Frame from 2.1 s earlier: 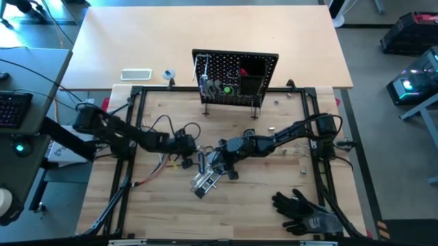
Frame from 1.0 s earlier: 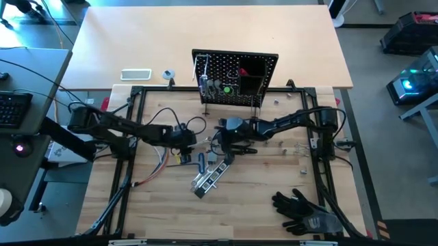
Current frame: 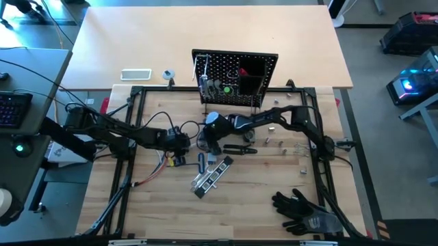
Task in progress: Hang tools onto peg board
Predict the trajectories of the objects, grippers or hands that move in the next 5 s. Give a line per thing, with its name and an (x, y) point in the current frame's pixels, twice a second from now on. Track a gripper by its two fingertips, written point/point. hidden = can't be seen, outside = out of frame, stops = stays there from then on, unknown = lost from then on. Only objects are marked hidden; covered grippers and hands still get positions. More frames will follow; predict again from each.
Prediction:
robot's left gripper: (187, 146)/(187, 150) (192, 145)/(192, 145) (192, 145)/(192, 146) (194, 142)/(195, 151) (196, 143)/(197, 151) (194, 144)/(194, 145) (196, 144)/(196, 144) (197, 143)/(197, 143) (200, 142)/(200, 143) (200, 143)/(200, 143) (199, 138)/(199, 140)

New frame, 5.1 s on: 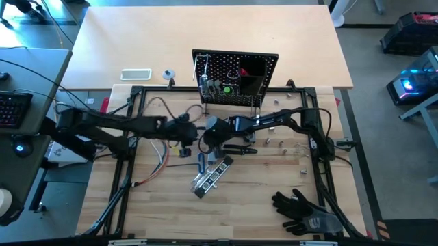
small silver wrench: (197, 139) (192, 136) (188, 129) (188, 126) (190, 126) (191, 124) (194, 119) (191, 100) (201, 90) (201, 87) (199, 85)
robot's left gripper: (198, 135)/(198, 139) (179, 119)/(180, 124) (176, 114)/(176, 120) (187, 117)/(187, 122) (196, 120)/(196, 127) (197, 125)/(197, 126) (199, 119)/(199, 119) (190, 99)/(190, 99) (197, 90)/(197, 91) (199, 87)/(199, 87) (198, 87)/(198, 87)
robot's right gripper: (206, 143)/(206, 143) (197, 139)/(197, 139) (190, 130)/(190, 130) (190, 123)/(190, 123) (191, 123)/(191, 123) (191, 126)/(191, 125) (193, 128)/(194, 119) (206, 134)/(206, 124) (212, 142)/(212, 132) stops

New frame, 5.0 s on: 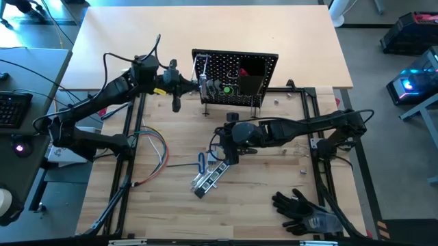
small silver wrench: (199, 85) (200, 87) (199, 85) (196, 79) (194, 75) stops
robot's left gripper: (198, 87)/(198, 87) (198, 91)/(198, 91) (196, 86)/(196, 86) (198, 77)/(198, 77) (195, 77)/(197, 84) (180, 82)/(183, 93) (174, 102)/(176, 112) (184, 126)/(185, 135) (189, 148)/(188, 157) (195, 157)/(193, 165) (198, 159)/(197, 168)
robot's right gripper: (214, 142)/(214, 132) (214, 142)/(215, 132) (214, 142)/(215, 132) (214, 142)/(214, 132) (218, 139)/(218, 130) (233, 139)/(234, 130) (243, 149)/(244, 141) (235, 159)/(235, 151) (224, 170)/(221, 162) stops

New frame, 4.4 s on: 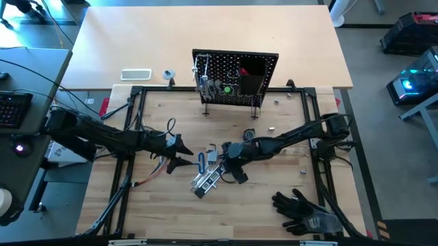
silver and black spirit level: (214, 177) (213, 178) (213, 179) (212, 178) (210, 176) (209, 172) (206, 166) (205, 162) (209, 152) (215, 151) (223, 147)
small metal socket: (214, 187) (214, 187) (214, 188) (212, 187) (210, 185) (208, 181) (206, 177) (204, 178) (201, 182) (198, 185) (194, 189)
robot's left gripper: (193, 155)/(192, 164) (198, 159)/(196, 167) (198, 159)/(197, 167) (198, 158)/(197, 167) (198, 158)/(198, 166) (200, 158)/(198, 167) (207, 151)/(205, 159) (213, 156)/(211, 163) (216, 158)/(216, 160) (218, 158)/(218, 159) (226, 149)/(225, 151)
robot's right gripper: (222, 173)/(219, 165) (224, 169)/(220, 162) (226, 173)/(222, 165) (226, 172)/(220, 163) (226, 173)/(222, 165) (225, 164)/(222, 158) (223, 159)/(219, 152) (220, 152)/(216, 146) (225, 147)/(222, 141) (232, 146)/(229, 132) (235, 148)/(236, 131)

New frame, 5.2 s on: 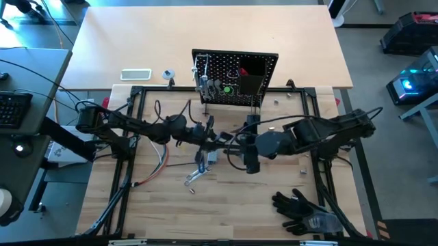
silver and black spirit level: (227, 145) (223, 139) (223, 138) (236, 126) (247, 101) (258, 77) (268, 52) (268, 53) (268, 53) (264, 57) (259, 64)
small metal socket: (192, 191) (188, 196) (183, 201) (178, 206) (174, 211) (169, 215) (165, 220) (167, 218) (170, 215) (172, 212) (171, 211)
robot's left gripper: (228, 144)/(227, 146) (233, 141)/(232, 143) (233, 135)/(232, 139) (224, 130)/(224, 136) (182, 143)/(180, 149) (167, 161)/(164, 165) (163, 188)/(159, 195) (164, 204)/(158, 214) (170, 206)/(164, 216) stops
robot's right gripper: (232, 151)/(232, 133) (218, 144)/(219, 127) (218, 138)/(218, 136) (230, 122)/(230, 119) (269, 64)/(270, 61) (266, 49)/(267, 47) (266, 47)/(266, 45) (266, 47)/(267, 45) (266, 47)/(267, 45) (260, 52)/(261, 50) (253, 57)/(254, 54)

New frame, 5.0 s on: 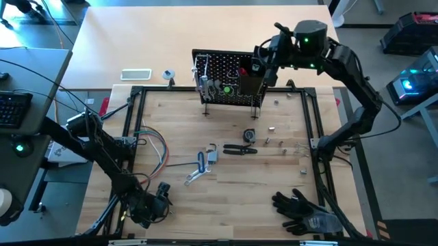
small metal socket: (171, 211) (175, 211) (180, 210) (185, 208) (191, 207) (196, 206) (201, 204) (203, 204) (204, 204) (206, 199) (209, 195)
robot's left gripper: (172, 205)/(167, 215) (175, 207)/(171, 216) (179, 207)/(176, 214) (183, 204)/(181, 215) (188, 204)/(186, 214) (189, 201)/(188, 212) (194, 196)/(196, 205) (202, 199)/(204, 208) (204, 200)/(205, 204) (207, 194)/(208, 198) (213, 188)/(214, 191)
robot's right gripper: (253, 57)/(254, 54) (255, 63)/(259, 52) (269, 57)/(274, 44) (279, 62)/(286, 47) (280, 79)/(286, 63) (258, 150)/(255, 136) (237, 195)/(233, 183) (231, 208)/(226, 198) (231, 207)/(226, 197) (231, 205)/(226, 195) (231, 202)/(226, 192)

